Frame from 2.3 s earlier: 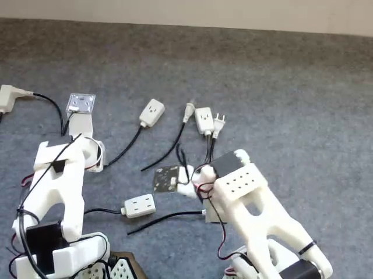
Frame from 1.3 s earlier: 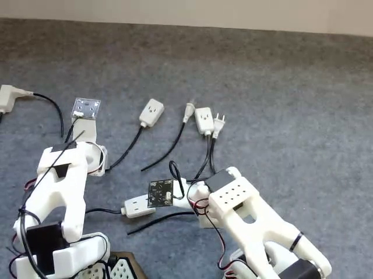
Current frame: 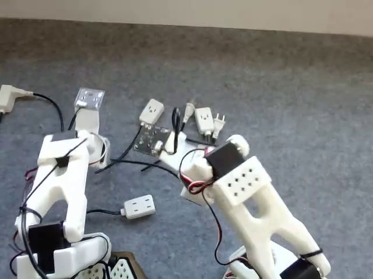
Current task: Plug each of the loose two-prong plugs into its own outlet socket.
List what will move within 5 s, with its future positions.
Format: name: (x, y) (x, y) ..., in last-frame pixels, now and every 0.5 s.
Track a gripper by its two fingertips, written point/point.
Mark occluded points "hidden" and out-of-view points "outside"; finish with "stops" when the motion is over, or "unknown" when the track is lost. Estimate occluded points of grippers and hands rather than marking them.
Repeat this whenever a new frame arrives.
white two-prong plug with black cord: hidden hidden (191, 138) (173, 153) (167, 166) (184, 164) hidden hidden hidden hidden hidden
left gripper: (80, 155)/(100, 158) (92, 137)/(127, 159) (113, 134)/(156, 167) (136, 149)/(173, 179) (132, 143)/(168, 172) (129, 141)/(169, 167) (82, 129)/(124, 145) (32, 116)/(74, 123) outside outside outside
right gripper: (186, 189)/(193, 180) (190, 150)/(200, 145) (184, 129)/(197, 127) (165, 146)/(178, 142) (161, 162)/(173, 156) (180, 162)/(191, 156) (169, 169)/(181, 165) (156, 178)/(168, 175) (150, 187)/(162, 185) (151, 193)/(163, 192) (145, 196)/(157, 195)

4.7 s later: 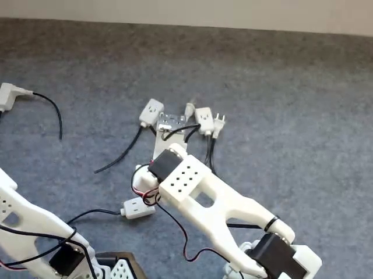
white two-prong plug with black cord: hidden hidden hidden (182, 194) hidden (187, 151) (183, 154) hidden hidden hidden hidden
left gripper: outside outside outside (0, 139)/(22, 142) (21, 123)/(63, 135) (78, 121)/(129, 146) (117, 141)/(169, 176) (124, 146)/(175, 182) (124, 146)/(174, 181) (119, 146)/(169, 178) (106, 145)/(160, 170)
right gripper: (152, 194)/(163, 192) (140, 198)/(152, 196) (156, 192)/(168, 190) (173, 186)/(185, 184) (193, 157)/(205, 153) (183, 146)/(196, 142) (176, 148)/(189, 144) (173, 158)/(185, 153) (171, 170)/(182, 163) (171, 176)/(181, 168) (175, 174)/(185, 167)

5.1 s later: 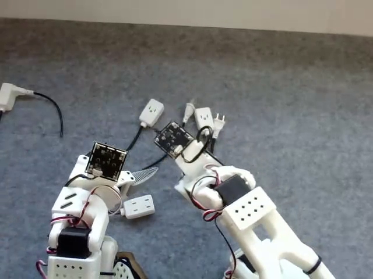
white two-prong plug with black cord: hidden (179, 173) (180, 175) (180, 176) (180, 176) hidden hidden (180, 180) (181, 149) (170, 166) (178, 167)
left gripper: (104, 145)/(159, 168) (104, 145)/(159, 168) (104, 145)/(159, 168) (105, 146)/(160, 169) (105, 146)/(159, 169) (104, 146)/(157, 169) (104, 146)/(156, 169) (104, 146)/(157, 169) (109, 151)/(159, 180) (135, 149)/(176, 188) (125, 144)/(173, 178)
right gripper: (175, 173)/(186, 166) (180, 180)/(191, 169) (175, 176)/(190, 167) (173, 175)/(188, 168) (172, 174)/(187, 167) (172, 179)/(186, 172) (172, 178)/(184, 172) (173, 178)/(184, 173) (173, 144)/(185, 139) (161, 160)/(173, 153) (168, 165)/(178, 159)

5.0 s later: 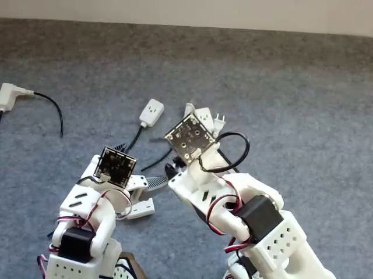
white two-prong plug with black cord: (178, 167) (176, 173) hidden (174, 176) (154, 180) hidden (144, 195) (144, 195) hidden hidden hidden
left gripper: (125, 144)/(173, 178) (120, 144)/(169, 175) (96, 146)/(151, 169) (57, 142)/(114, 155) outside outside outside outside outside outside outside
right gripper: (168, 165)/(178, 159) (178, 173)/(188, 166) (186, 176)/(197, 170) (166, 172)/(178, 167) (148, 180)/(159, 176) (149, 189)/(161, 186) (138, 192)/(150, 189) (138, 192)/(150, 188) (139, 191)/(151, 187) stops

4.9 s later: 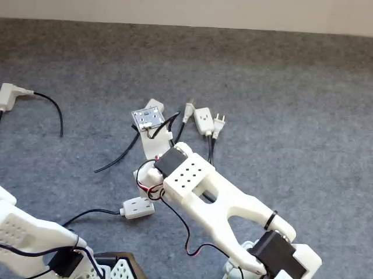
white two-prong plug with black cord: hidden (153, 217) (167, 219) (175, 221) (180, 223) (184, 224) hidden hidden hidden hidden hidden
left gripper: outside outside (15, 121)/(63, 125) (43, 136)/(86, 145) (78, 156)/(114, 170) (106, 171)/(136, 190) stops
right gripper: (142, 188)/(153, 185) (137, 197)/(155, 192) (163, 163)/(189, 155) (174, 177)/(193, 166) (179, 206)/(188, 192) (184, 229)/(185, 212) (187, 228)/(188, 214) (190, 227)/(191, 215) (183, 219)/(186, 208) (185, 223)/(188, 211) (185, 227)/(186, 215)

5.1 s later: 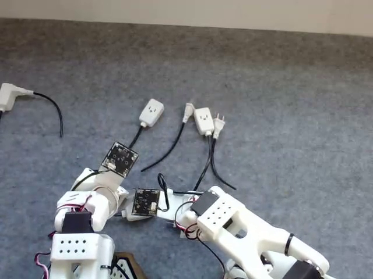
white outlet socket with black cord: (140, 209) (140, 209) (140, 209) (140, 209) (142, 208) (159, 198) (161, 194) stops
left gripper: (106, 171)/(136, 189) (95, 156)/(132, 176) (108, 177)/(131, 207) (132, 195)/(142, 230) (136, 198)/(142, 223) (155, 187)/(160, 209) (162, 184)/(168, 206) (162, 179)/(168, 202) (137, 167)/(159, 185) (106, 153)/(147, 165) (101, 150)/(145, 162)
right gripper: (184, 228)/(186, 216) (195, 212)/(203, 203) (220, 196)/(230, 188) (223, 194)/(233, 187) (223, 194)/(233, 187) (223, 194)/(233, 187) (223, 194)/(233, 187) (223, 190)/(234, 183) (209, 186)/(219, 179) (191, 182)/(201, 174) (164, 184)/(173, 176)

